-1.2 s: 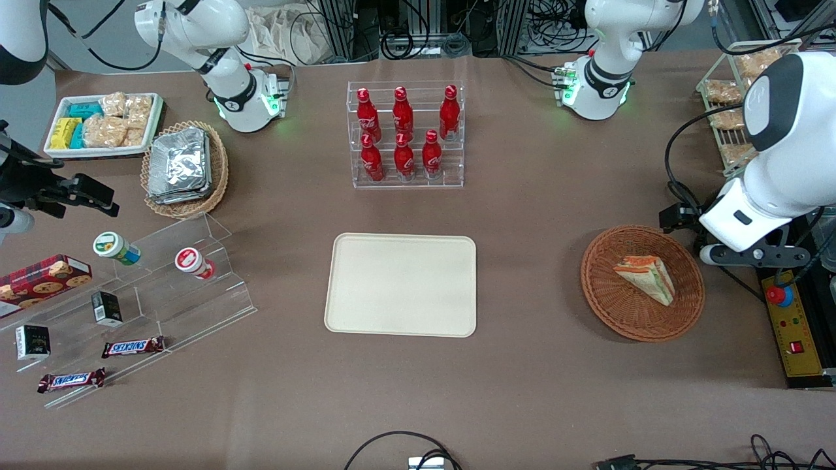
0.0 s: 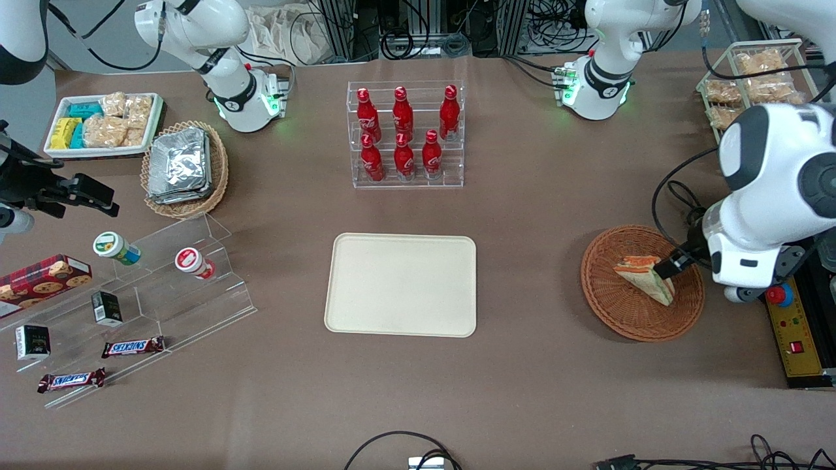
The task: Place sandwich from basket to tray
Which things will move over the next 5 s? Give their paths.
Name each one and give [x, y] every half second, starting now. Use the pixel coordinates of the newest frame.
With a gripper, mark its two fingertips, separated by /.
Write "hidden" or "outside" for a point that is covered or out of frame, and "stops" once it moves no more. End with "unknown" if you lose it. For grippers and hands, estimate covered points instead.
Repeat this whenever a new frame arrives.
triangular sandwich: [648, 278] [648, 278] [648, 278] [648, 278] [661, 280] [677, 283] [652, 280] [560, 280] [479, 288] [456, 293] [452, 292]
gripper: [659, 269]/[694, 242] [650, 293]/[673, 262] [650, 288]/[668, 256] [642, 282]/[658, 252] [642, 276]/[651, 261] [667, 276]/[673, 271] [685, 268]/[695, 265] [547, 249]/[556, 249] [474, 274]/[482, 273] [450, 280]/[458, 279] [438, 278]/[470, 277]

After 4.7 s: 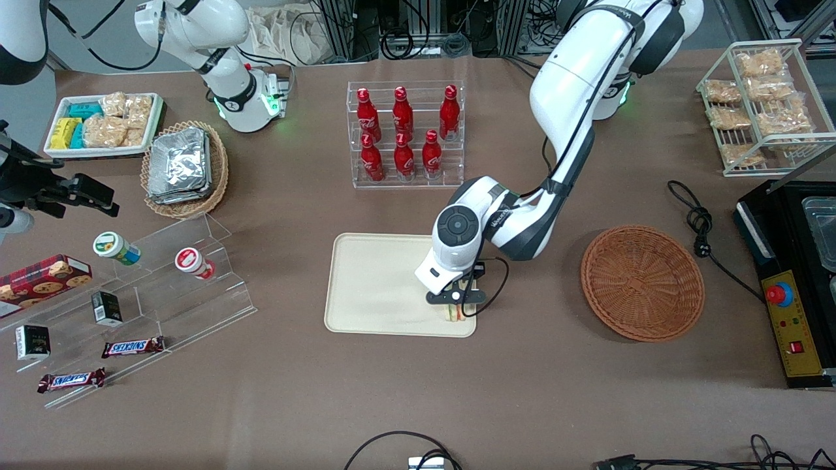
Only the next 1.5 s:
gripper: [444, 280]/[463, 280] [442, 264]/[480, 262] [499, 221]/[542, 220] [591, 230]/[637, 221]

